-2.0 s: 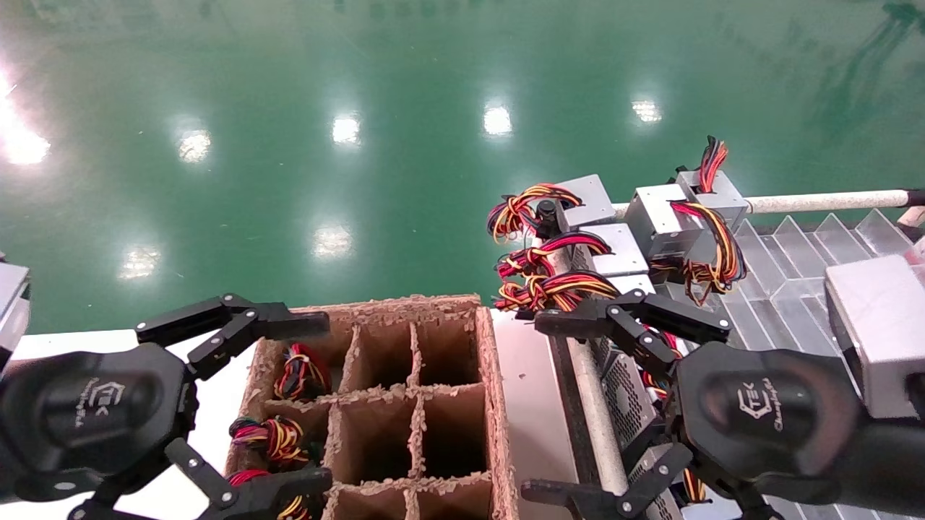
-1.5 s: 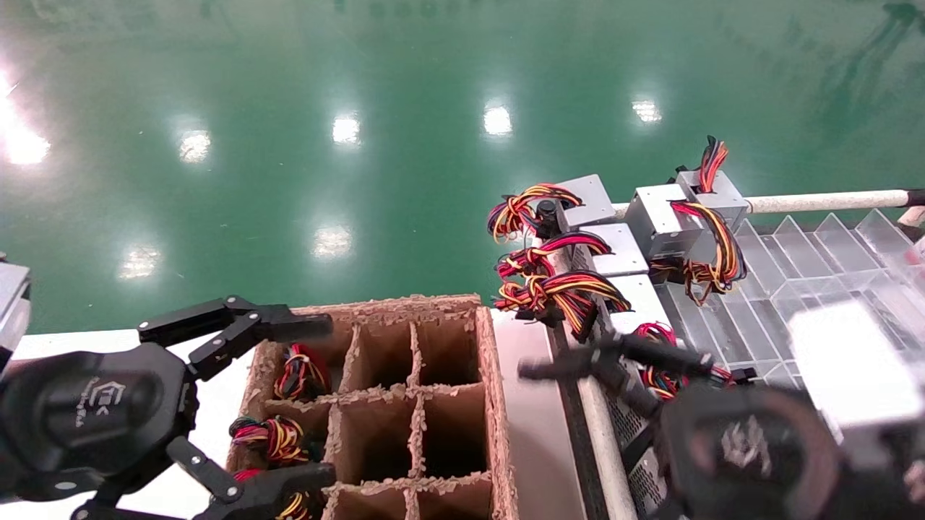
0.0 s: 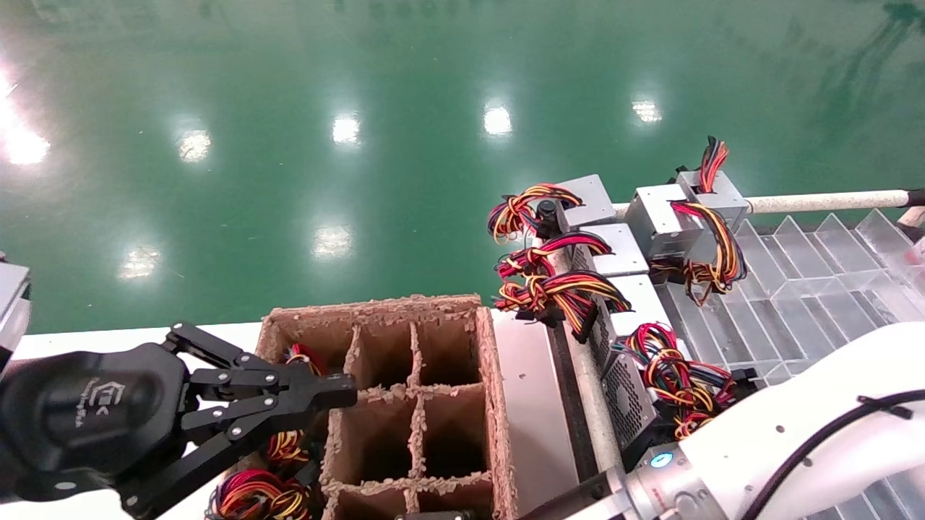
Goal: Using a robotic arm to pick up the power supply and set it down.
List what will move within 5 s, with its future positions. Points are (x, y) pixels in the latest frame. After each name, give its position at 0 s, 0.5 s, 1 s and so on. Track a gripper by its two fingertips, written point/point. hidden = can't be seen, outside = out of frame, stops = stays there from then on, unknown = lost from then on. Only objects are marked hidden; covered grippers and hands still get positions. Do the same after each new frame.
gray power supply with colored cables: hidden hidden hidden hidden hidden hidden (364, 467) (426, 404) (601, 211) (819, 220) (781, 234)
robot's right gripper: outside outside outside outside outside outside (350, 482)/(350, 470) (442, 290)/(442, 279) (678, 49)/(680, 41) (916, 26)/(921, 19) (826, 146)/(829, 141)

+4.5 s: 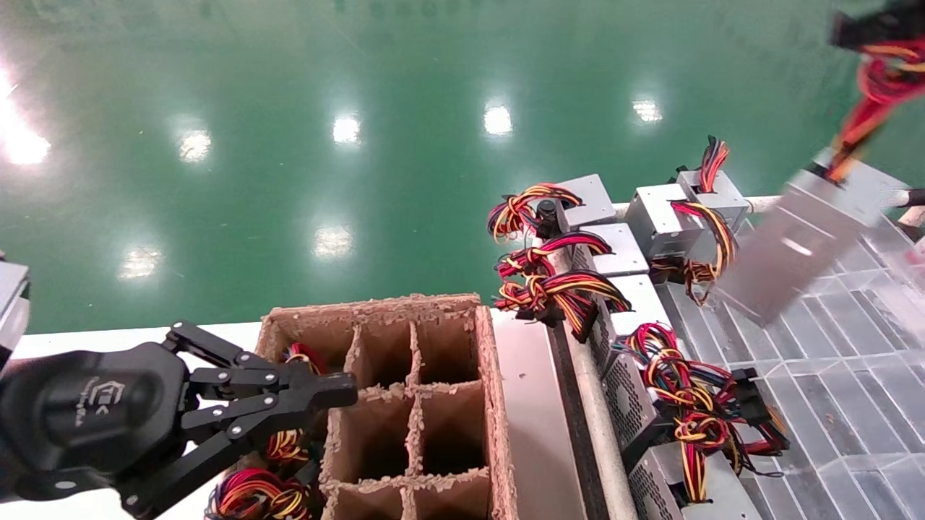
gray power supply with colored cables: (819, 220) (781, 234) (743, 248) (723, 255) (728, 253) (711, 258) (683, 252) (704, 258) (704, 268) (704, 279) (697, 282)
robot's right gripper: (916, 26)/(921, 19) (826, 146)/(829, 141) (745, 150)/(747, 146) (804, 135)/(807, 131) (802, 139)/(804, 136) (760, 147)/(762, 143) (691, 154)/(693, 150) (760, 142)/(762, 138) (832, 162)/(835, 158) (758, 188)/(759, 184) (722, 214)/(723, 210)

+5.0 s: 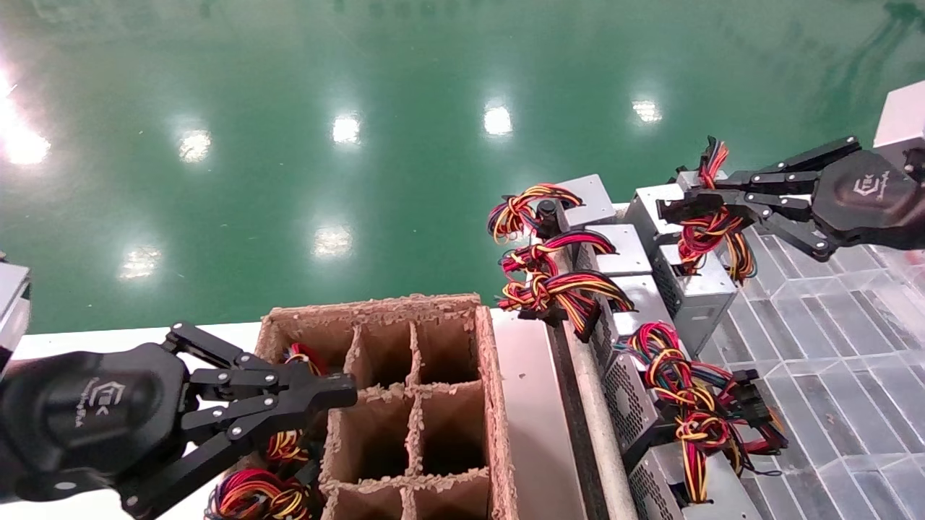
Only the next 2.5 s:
robot's right gripper: (722, 214)/(723, 210) (740, 212)/(743, 198) (760, 222)/(772, 180) (739, 227)/(756, 153) (664, 280)/(674, 195) (605, 356)/(611, 263)

